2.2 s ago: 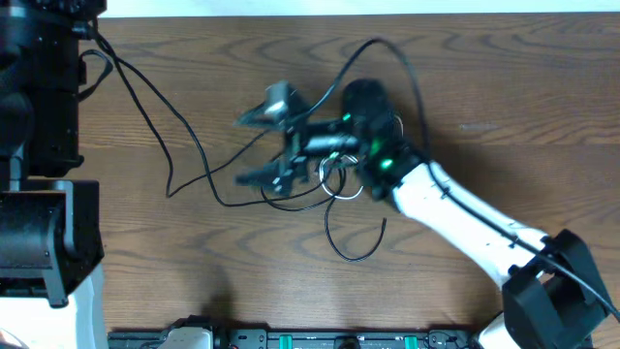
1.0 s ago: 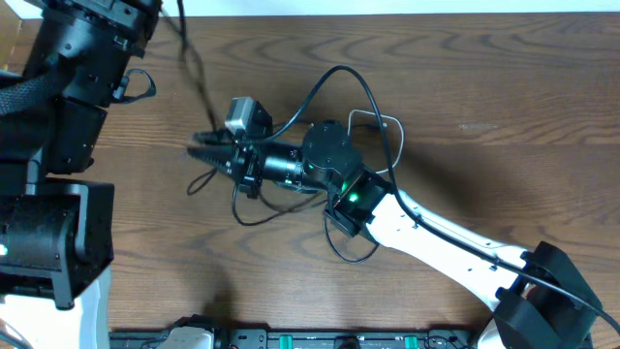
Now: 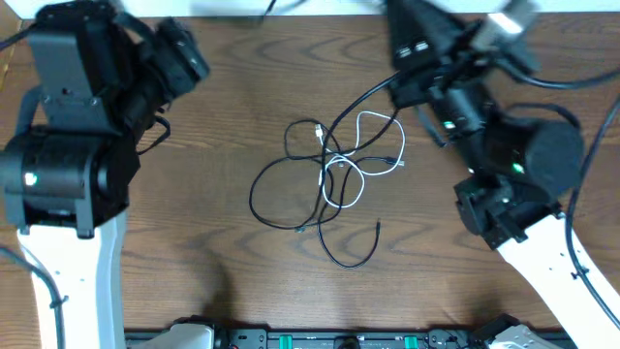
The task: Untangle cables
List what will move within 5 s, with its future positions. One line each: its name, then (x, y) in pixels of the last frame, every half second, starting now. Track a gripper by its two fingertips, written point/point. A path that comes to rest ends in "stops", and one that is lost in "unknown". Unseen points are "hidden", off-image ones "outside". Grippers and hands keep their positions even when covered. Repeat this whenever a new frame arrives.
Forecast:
long black cable: (354, 102) (370, 103) (373, 111) (369, 116) (359, 116) (351, 116) (344, 116) (329, 112) (309, 111) (268, 120) (232, 130)
robot's left gripper: (151, 49)/(201, 25) (270, 58)/(311, 86) (342, 68)/(366, 116) (356, 68)/(377, 118) (261, 17)/(312, 19) (265, 44)/(299, 12) (284, 51)/(309, 10) (290, 14)/(294, 8) outside outside outside
robot's right gripper: outside outside outside outside (431, 1)/(431, 1) (396, 11)/(396, 11) (388, 2)/(388, 2) (370, 6)/(370, 6) (352, 25)/(393, 19) (381, 40)/(432, 44) (380, 54)/(433, 55)

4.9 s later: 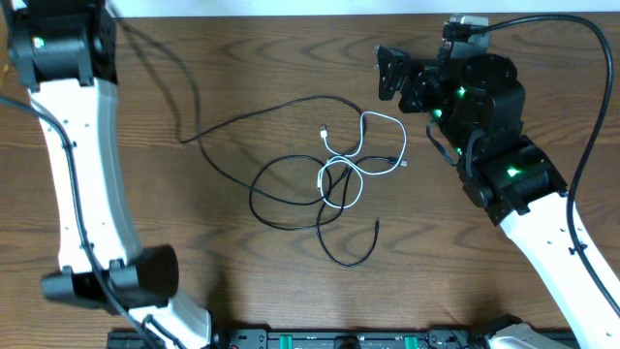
long black cable: (237, 128) (208, 138) (200, 138) (199, 138) (199, 138) (199, 138) (199, 138) (199, 138) (198, 137) (196, 133) (191, 124)
robot's left gripper: outside outside (73, 87)/(107, 59) (166, 150)/(201, 124) (178, 179)/(212, 152) (227, 186)/(258, 156) (224, 175)/(264, 147) (265, 200)/(297, 169) (277, 199)/(287, 185) (300, 165)/(301, 164) (290, 115)/(292, 114)
robot's right gripper: (380, 51)/(433, 52) (380, 61)/(433, 61) (380, 69)/(433, 69) (375, 74)/(426, 73) (373, 77)/(425, 76) (373, 78)/(423, 76) (368, 82)/(418, 81) stops

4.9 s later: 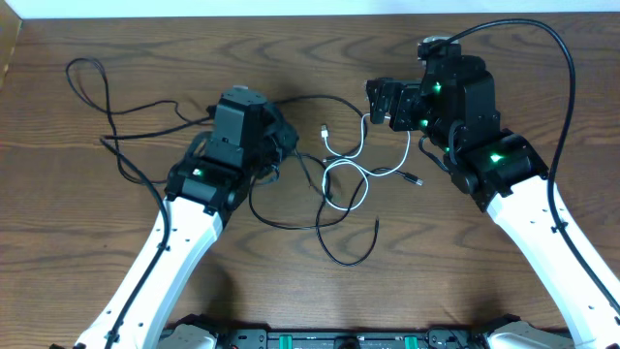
long black cable: (194, 126) (182, 117) (176, 111) (179, 111) (179, 111) (179, 111) (179, 111) (179, 111) (185, 112) (190, 115) (191, 116)
white cable: (360, 163) (360, 163) (360, 163) (360, 163) (360, 163) (360, 163) (360, 163) (362, 162) (370, 160) (375, 170) (374, 177)
robot's left gripper: (293, 124)/(294, 123) (266, 74)/(267, 73) (252, 85)/(278, 60) (316, 107)/(347, 96) (275, 127)/(306, 114) (253, 135)/(282, 119) stops
robot's right gripper: (369, 85)/(418, 84) (369, 85)/(418, 84) (368, 85)/(417, 84) (368, 92)/(417, 91) (360, 112)/(396, 112) (352, 127)/(370, 129) (351, 131)/(364, 132) (355, 133)/(355, 133) (385, 98)/(385, 98) (443, 133)/(443, 133) (431, 117)/(447, 118)

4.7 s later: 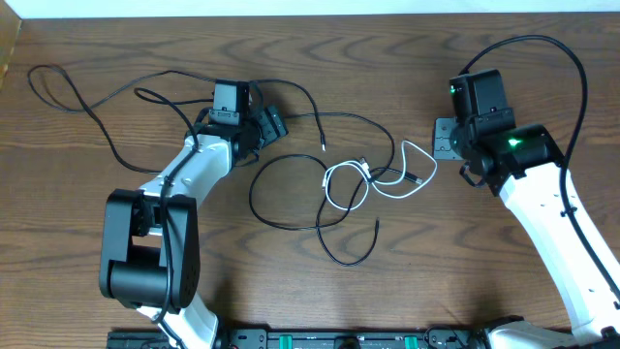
robot's left gripper: (253, 138)/(283, 122) (253, 138)/(283, 122) (253, 138)/(283, 122) (253, 138)/(283, 123) (253, 138)/(283, 123) (253, 138)/(283, 123) (253, 139)/(283, 123) (261, 140)/(290, 124) (270, 136)/(299, 121) (225, 151)/(248, 127) (225, 153)/(249, 129)
robot's right gripper: (453, 131)/(453, 131) (391, 115)/(420, 116) (369, 136)/(392, 137) (378, 150)/(397, 152) (385, 148)/(385, 148) (375, 100)/(375, 100) (333, 73)/(333, 73) (379, 77)/(413, 93) (350, 97)/(385, 104) (306, 117)/(334, 111) (313, 125)/(313, 125)

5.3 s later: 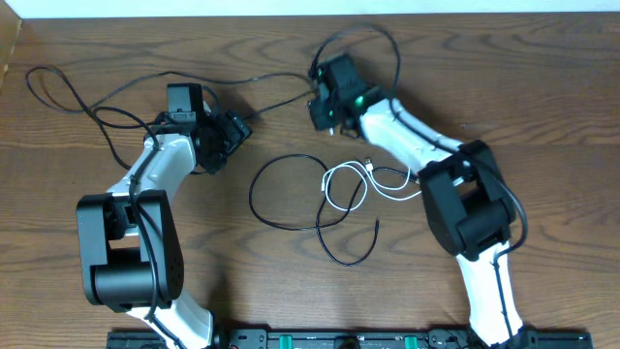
long black cable: (185, 107) (213, 95) (219, 97) (219, 97) (219, 97) (219, 97) (219, 97) (219, 97) (217, 95) (208, 87) (199, 80)
robot's left gripper: (225, 154)/(249, 130) (225, 155)/(249, 131) (225, 152)/(250, 129) (123, 135)/(151, 108) (110, 135)/(139, 116) (72, 67)/(115, 51) (109, 101)/(143, 88) (130, 102)/(152, 97) (126, 113)/(145, 109) (134, 110)/(136, 109) (75, 32)/(77, 31)
robot's right gripper: (321, 105)/(321, 105) (379, 71)/(379, 71) (375, 83)/(411, 73) (350, 97)/(390, 85) (334, 111)/(374, 98) (324, 117)/(363, 103) (324, 126)/(362, 112) stops

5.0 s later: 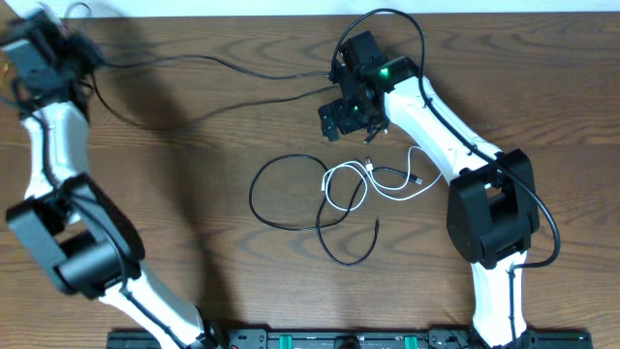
long black cable: (199, 80) (208, 92) (208, 92) (208, 92) (208, 92) (212, 77) (215, 64) (219, 66) (221, 70) stops
robot's left gripper: (75, 32)/(77, 31) (27, 54)/(28, 52) (91, 134)/(117, 110) (143, 165)/(160, 148) (164, 168)/(177, 153) (174, 124)/(175, 123) (175, 67)/(175, 66) (186, 83)/(209, 61) (162, 77)/(200, 57) (170, 108)/(208, 88) (171, 109)/(208, 89)
robot's right gripper: (324, 130)/(363, 117) (324, 130)/(363, 117) (322, 125)/(361, 114) (322, 126)/(362, 115) (322, 126)/(362, 115) (323, 127)/(363, 116) (323, 126)/(362, 116) (323, 127)/(363, 117) (349, 102)/(390, 101) (351, 107)/(371, 104) (366, 100)/(366, 100)

